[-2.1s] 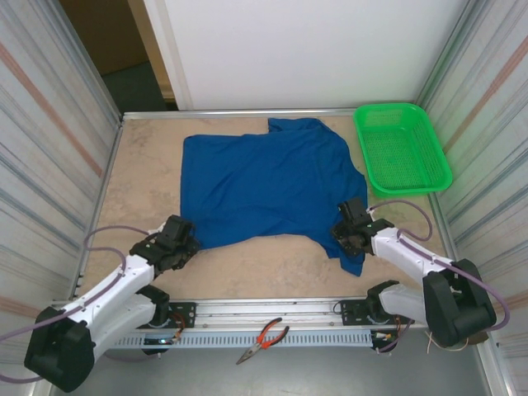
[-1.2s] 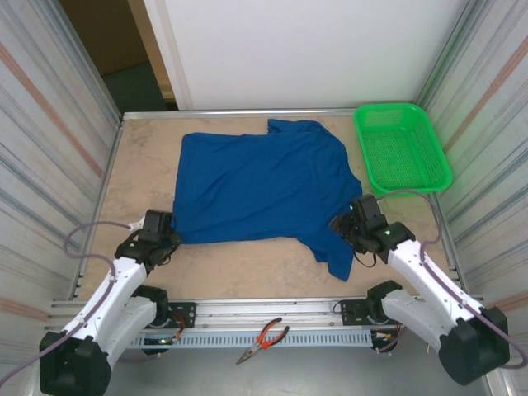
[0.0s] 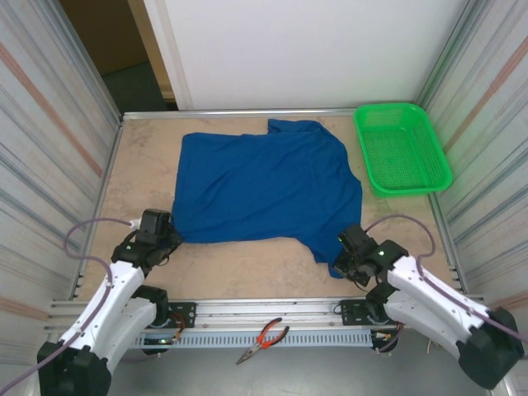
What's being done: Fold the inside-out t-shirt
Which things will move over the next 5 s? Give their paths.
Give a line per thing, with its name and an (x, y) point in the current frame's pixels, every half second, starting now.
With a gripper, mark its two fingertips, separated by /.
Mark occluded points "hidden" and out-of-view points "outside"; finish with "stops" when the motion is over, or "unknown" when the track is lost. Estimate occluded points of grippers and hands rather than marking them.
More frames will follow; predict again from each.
blue t-shirt: (271, 188) (273, 200) (272, 207) (273, 204) stops
robot's left gripper: (172, 239)/(172, 239) (163, 232)/(163, 232) (171, 217)/(171, 217) (178, 197)/(183, 195) (175, 194)/(188, 186) (182, 216)/(195, 208) (183, 214)/(196, 206) (185, 215)/(198, 208) (188, 217)/(201, 210) (182, 236)/(193, 229) (179, 247)/(187, 242)
robot's right gripper: (340, 270)/(340, 270) (365, 254)/(365, 254) (348, 217)/(348, 217) (343, 193)/(345, 195) (334, 194)/(346, 204) (329, 228)/(339, 234) (330, 227)/(330, 227) (320, 191)/(320, 191) (300, 171)/(310, 177) (346, 224)/(364, 238) (345, 236)/(359, 247)

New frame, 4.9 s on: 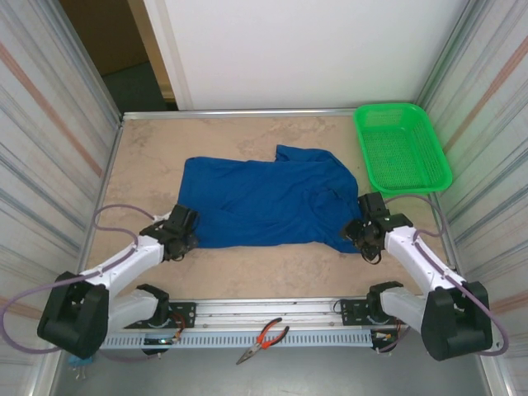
blue t-shirt: (272, 201) (271, 201) (273, 197) (274, 200) (275, 207) (276, 207) (276, 210) stops
robot's left gripper: (179, 246)/(189, 241) (181, 239)/(181, 239) (170, 220)/(170, 220) (171, 230)/(175, 227) (183, 245)/(191, 240) (193, 218)/(203, 212) (198, 231)/(207, 226) (178, 230)/(190, 220) (171, 179)/(183, 170) stops
robot's right gripper: (345, 236)/(361, 249) (358, 238)/(358, 238) (375, 234)/(375, 234) (377, 237)/(377, 237) (376, 243)/(376, 243) (362, 229)/(369, 239) (353, 236)/(360, 245) (350, 216)/(359, 227) (301, 138)/(314, 143) (292, 147)/(309, 150) (310, 154)/(310, 154)

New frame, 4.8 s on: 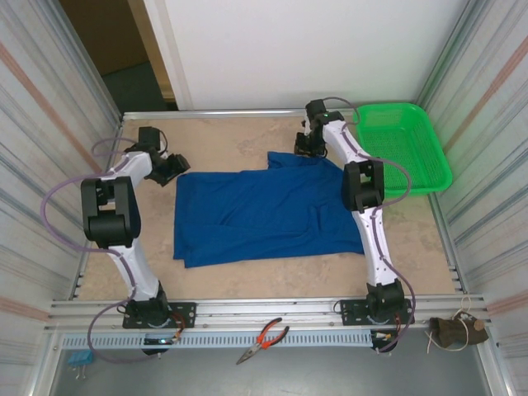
blue t-shirt: (273, 213) (274, 211) (275, 210) (276, 210) (276, 219) (276, 225) stops
robot's left gripper: (174, 178)/(186, 169) (174, 177)/(187, 169) (183, 172)/(197, 166) (196, 168)/(196, 168) (190, 182)/(190, 182) (178, 209)/(181, 206) (176, 210)/(184, 204) (185, 209)/(186, 207) (187, 189)/(187, 189) (184, 183)/(186, 182) (180, 189)/(189, 182)
robot's right gripper: (298, 154)/(301, 155) (321, 142)/(321, 142) (317, 143)/(317, 143) (316, 141)/(316, 141) (325, 164)/(325, 164) (331, 206)/(345, 213) (323, 179)/(337, 186) (323, 188)/(323, 188) (325, 210)/(327, 210) (311, 196)/(325, 201) (304, 209)/(312, 210)

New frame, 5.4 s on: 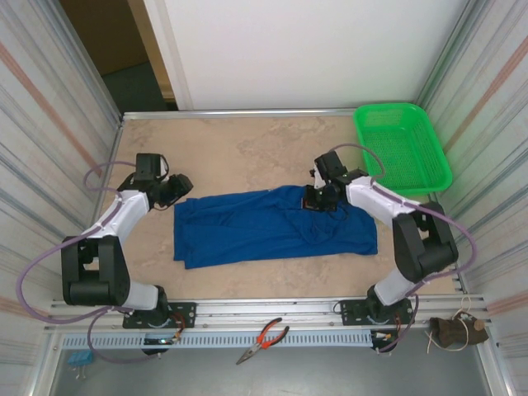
blue t-shirt: (276, 225) (276, 225) (275, 222) (272, 219) (266, 215) (266, 215) (266, 215) (266, 215) (265, 215) (260, 214) (268, 212)
robot's left gripper: (181, 193)/(190, 186) (182, 194)/(191, 187) (207, 215)/(216, 209) (201, 201)/(210, 195) (200, 184)/(210, 179) (203, 192)/(213, 187) (206, 194)/(215, 189) (201, 193)/(211, 187) (201, 192)/(210, 186) (188, 194)/(198, 188) (197, 216)/(206, 210)
robot's right gripper: (305, 206)/(305, 206) (281, 231)/(294, 230) (315, 205)/(327, 210) (322, 218)/(334, 225) (344, 198)/(362, 212) (334, 197)/(352, 210) (342, 193)/(361, 205) (333, 202)/(359, 212) (322, 206)/(346, 214) (315, 209)/(323, 212) (340, 202)/(340, 203)

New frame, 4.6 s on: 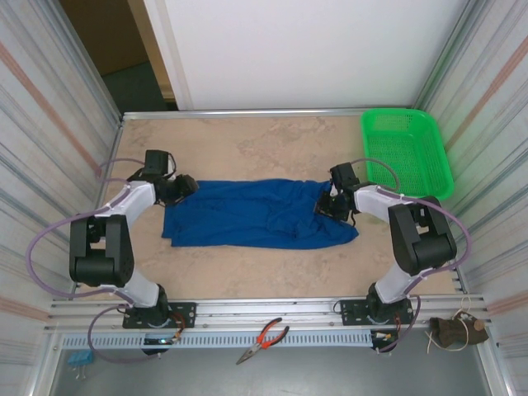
blue t-shirt: (259, 214) (270, 212) (270, 212) (249, 214) (228, 215) (211, 214) (211, 214) (213, 213) (238, 208) (246, 208) (248, 208)
robot's left gripper: (186, 195)/(196, 189) (200, 217)/(209, 211) (204, 187)/(214, 181) (186, 178)/(195, 171) (179, 178)/(188, 171) (160, 176)/(167, 167) (180, 192)/(188, 184) (188, 218)/(196, 209) (207, 194)/(216, 186) (218, 178)/(230, 175) (239, 226)/(257, 230)
robot's right gripper: (318, 210)/(322, 212) (341, 202)/(342, 202) (317, 192)/(317, 192) (274, 194)/(274, 195) (236, 201)/(236, 201) (177, 198)/(204, 197) (264, 169)/(283, 177) (250, 183)/(261, 187) (287, 200)/(287, 200) (301, 209)/(301, 209) (304, 214)/(304, 214)

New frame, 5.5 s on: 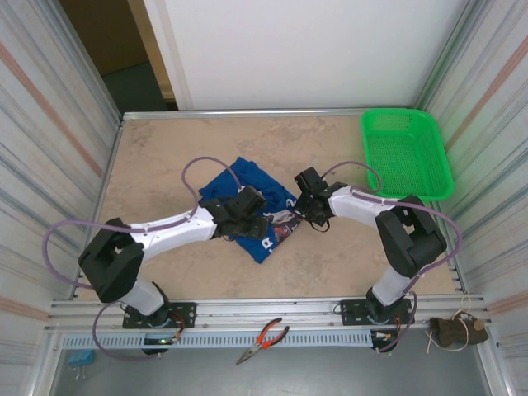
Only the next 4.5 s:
blue t-shirt: (250, 209) (251, 209) (251, 209) (252, 209) (255, 210) (263, 212) (270, 215) stops
robot's left gripper: (246, 224)/(261, 228) (239, 201)/(239, 201) (203, 205)/(211, 201) (218, 185)/(234, 184) (231, 196)/(244, 200) (221, 187)/(221, 187) (211, 177)/(227, 174) (209, 190)/(226, 185) (218, 193)/(232, 189) (226, 182)/(227, 182)
robot's right gripper: (304, 214)/(304, 214) (304, 214)/(304, 214) (304, 215)/(304, 215) (303, 215)/(303, 215) (303, 215)/(303, 215) (315, 225)/(315, 225) (314, 230)/(325, 237) (292, 169)/(308, 175) (284, 178)/(288, 179) (291, 165)/(291, 165)

